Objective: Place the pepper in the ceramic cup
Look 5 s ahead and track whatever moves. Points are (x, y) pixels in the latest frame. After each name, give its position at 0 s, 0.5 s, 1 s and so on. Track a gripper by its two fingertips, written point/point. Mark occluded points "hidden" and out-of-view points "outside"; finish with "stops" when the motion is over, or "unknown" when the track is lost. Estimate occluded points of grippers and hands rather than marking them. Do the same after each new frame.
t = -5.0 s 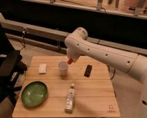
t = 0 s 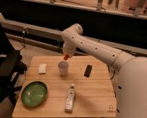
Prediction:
small red pepper: (67, 57) (66, 57) (66, 57) (66, 57) (66, 57) (66, 56) (66, 56) (66, 56) (66, 56) (65, 57) (63, 58)
robot's right gripper: (69, 57)/(68, 56) (69, 57)/(68, 56) (68, 57)/(68, 56) (68, 57)/(67, 56) (68, 57)/(67, 56) (68, 57)/(67, 56) (68, 57)/(67, 56) (68, 56)/(67, 56) (68, 56)/(67, 56) (68, 56)/(67, 56) (65, 58)/(64, 58)

